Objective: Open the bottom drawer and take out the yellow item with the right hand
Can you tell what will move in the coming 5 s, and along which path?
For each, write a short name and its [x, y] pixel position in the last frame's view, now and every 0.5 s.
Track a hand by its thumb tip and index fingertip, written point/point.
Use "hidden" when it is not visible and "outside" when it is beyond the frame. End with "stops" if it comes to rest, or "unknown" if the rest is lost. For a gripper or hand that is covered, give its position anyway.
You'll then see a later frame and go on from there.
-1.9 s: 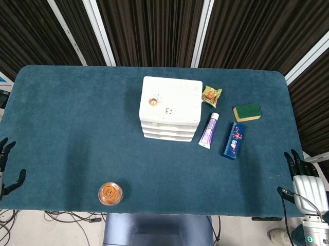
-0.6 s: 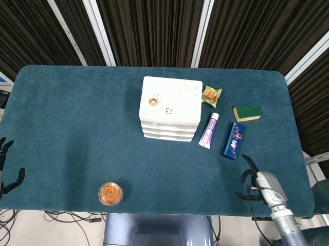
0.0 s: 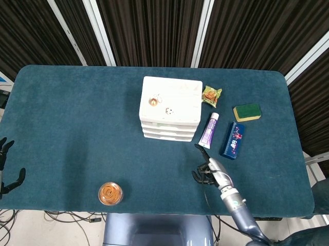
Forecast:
right robot hand: [193, 172]/[195, 145] [178, 163]/[178, 140] [165, 160]/[167, 137] [164, 155]/[166, 133] [163, 154]/[165, 133] [161, 154]/[163, 133] [159, 154]/[161, 133] [158, 153]/[160, 132] [158, 152]/[159, 132] [157, 153]/[158, 133] [156, 155]/[157, 135]

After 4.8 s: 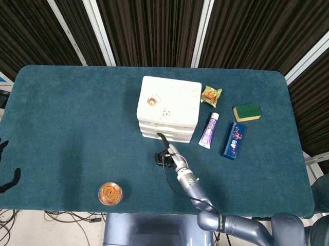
clear plastic drawer: [168, 119] [167, 122] [166, 126] [164, 131] [164, 132] [164, 132] [164, 132] [164, 132] [164, 132] [164, 133] [163, 136]
small yellow packet: hidden [161, 129] [160, 132] [158, 137] [158, 138] [158, 138] [158, 138] [158, 138] [158, 138] [158, 139] [157, 142]
right robot hand: [156, 154]/[158, 134] [156, 157]/[157, 136] [156, 161]/[156, 140] [154, 166]/[153, 145] [155, 168]/[153, 147] [158, 172]/[155, 150] [163, 170]/[159, 147] [168, 164]/[164, 141] [164, 164]/[160, 142] [160, 163]/[155, 143] [160, 165]/[153, 147]

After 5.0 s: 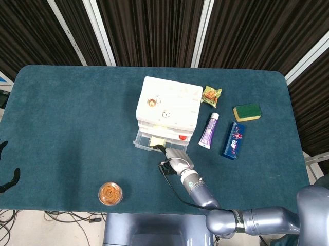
clear plastic drawer: [163, 136] [163, 140] [163, 141] [163, 142] stops
small yellow packet: [157, 142] [157, 145] [157, 146] [157, 148] stops
right robot hand: [160, 165]/[153, 147] [161, 168]/[153, 151] [162, 169]/[153, 152] [162, 171]/[154, 154] [162, 172]/[154, 155] [161, 171]/[155, 153] [163, 163]/[157, 143] [164, 158]/[159, 137] [160, 158]/[155, 140] [160, 157]/[155, 142] [160, 157]/[156, 143]

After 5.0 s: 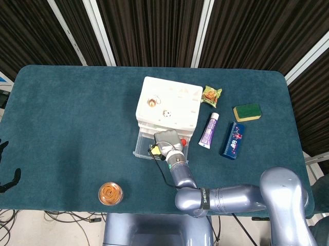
small yellow packet: [157, 150] [157, 150] [157, 150] [156, 150] [156, 151] [156, 151] [155, 150] [154, 148] [157, 144] [175, 142] [204, 151]
right robot hand: [160, 157]/[156, 143] [160, 156]/[155, 143] [159, 155]/[154, 143] [158, 155]/[154, 144] [158, 156]/[154, 145] [157, 155]/[153, 145] [157, 155]/[153, 145] [157, 153]/[155, 143] [160, 149]/[157, 139] [176, 147]/[177, 139] [205, 156]/[205, 147]

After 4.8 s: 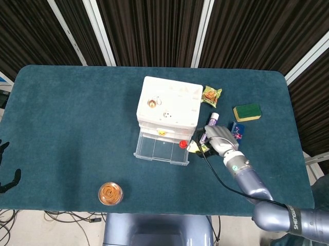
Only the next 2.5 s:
small yellow packet: [197, 148] [215, 156] [220, 163] [217, 166] stops
right robot hand: [198, 153]/[198, 144] [216, 161]/[216, 152] [221, 167]/[221, 159] [219, 172]/[218, 157] [223, 172]/[219, 150] [251, 165]/[254, 133]

